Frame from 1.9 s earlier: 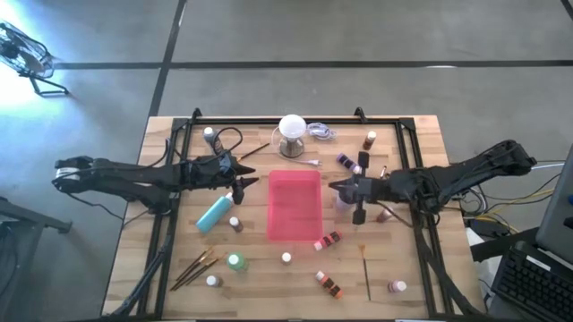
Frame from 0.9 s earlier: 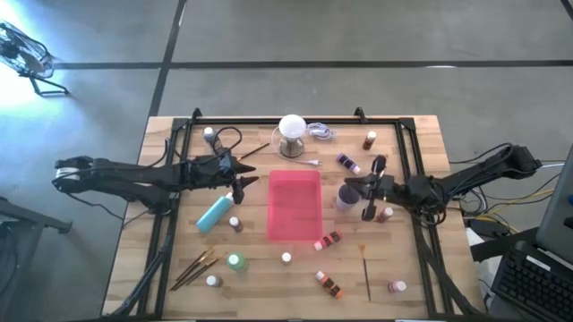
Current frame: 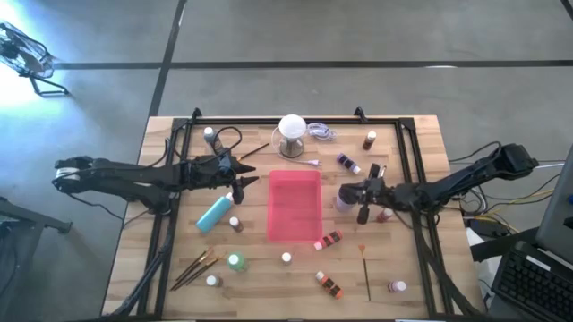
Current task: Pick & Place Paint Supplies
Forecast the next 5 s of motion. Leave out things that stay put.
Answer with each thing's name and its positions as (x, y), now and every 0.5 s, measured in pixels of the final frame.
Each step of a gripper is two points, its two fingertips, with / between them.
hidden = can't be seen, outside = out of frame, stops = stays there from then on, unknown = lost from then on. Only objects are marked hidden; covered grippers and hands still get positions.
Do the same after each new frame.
robot's right gripper: (341, 186)/(341, 186) (340, 188)/(340, 188) (339, 190)/(340, 186) (337, 192)/(340, 184) (335, 185)/(337, 179) (376, 156)/(382, 153) (388, 155)/(397, 153) (386, 161)/(391, 160) (381, 163)/(386, 162) stops

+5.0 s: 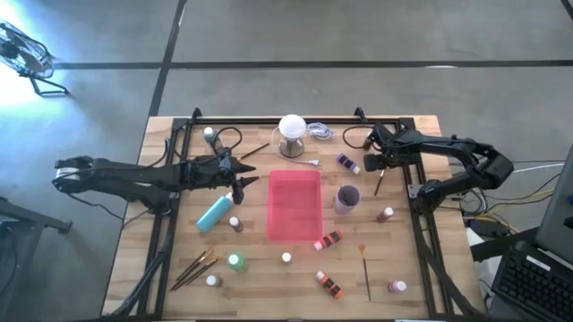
short paintbrush with silver ferrule: (380, 181) (384, 182) (385, 183) (383, 181) (377, 181) (368, 182) (359, 183) (352, 185) (349, 188) (346, 192) (346, 195)
robot's right gripper: (382, 166)/(388, 166) (384, 166)/(385, 166) (383, 166)/(383, 166) (380, 166)/(380, 166) (371, 151)/(371, 151) (370, 143)/(370, 143) (360, 160)/(360, 160) (354, 173)/(354, 173) (350, 174)/(350, 174) (345, 185)/(345, 185) (343, 190)/(343, 190)

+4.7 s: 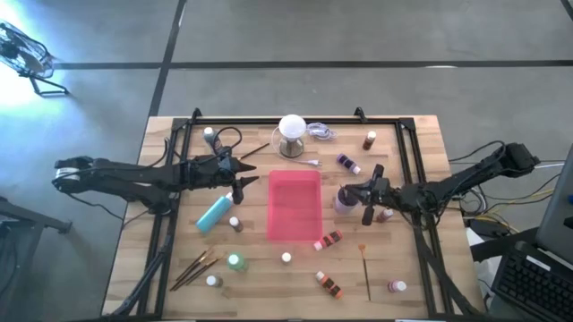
robot's right gripper: (344, 187)/(344, 187) (343, 190)/(343, 190) (343, 191)/(344, 189) (337, 186)/(340, 179) (341, 188)/(343, 179) (382, 211)/(384, 207) (400, 221)/(403, 217) (382, 237)/(387, 231) (361, 253)/(366, 248) (361, 247)/(371, 242) (357, 248)/(369, 243)

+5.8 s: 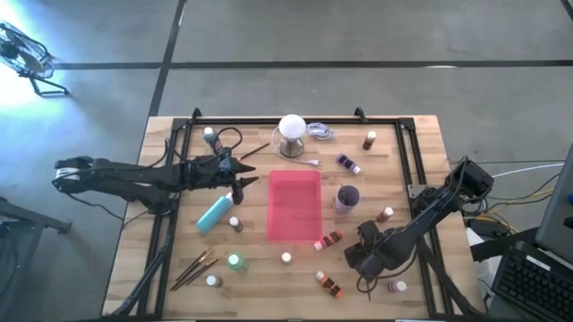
long paintbrush with orange bristles: (365, 272) (364, 272) (363, 272) (359, 266) (351, 245) (348, 220) (350, 199) (351, 184) (347, 190) (345, 194) (348, 196)
robot's right gripper: (359, 250)/(367, 246) (362, 251)/(364, 250) (363, 251)/(363, 251) (350, 241)/(350, 241) (345, 218)/(345, 218) (345, 196)/(345, 196) (364, 159)/(364, 159) (356, 165)/(356, 165) (346, 178)/(346, 178) (343, 185)/(343, 185) (346, 187)/(346, 187)

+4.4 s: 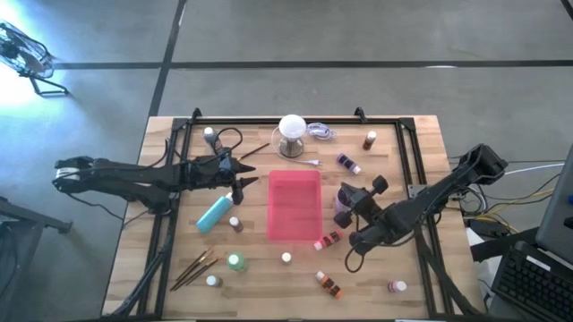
robot's left gripper: (255, 170)/(258, 178) (255, 169)/(258, 178) (255, 170)/(258, 178) (255, 170)/(258, 178) (252, 162)/(256, 170) (245, 144)/(251, 152) (221, 132)/(229, 139) (206, 125)/(215, 129) (193, 122)/(203, 126) (211, 128)/(217, 135) (204, 127)/(211, 131)
robot's right gripper: (343, 184)/(343, 184) (346, 187)/(346, 187) (346, 191)/(349, 188) (353, 172)/(361, 164) (377, 136)/(385, 132) (373, 134)/(379, 130) (343, 125)/(349, 119) (342, 119)/(348, 113) (344, 113)/(350, 107) stops

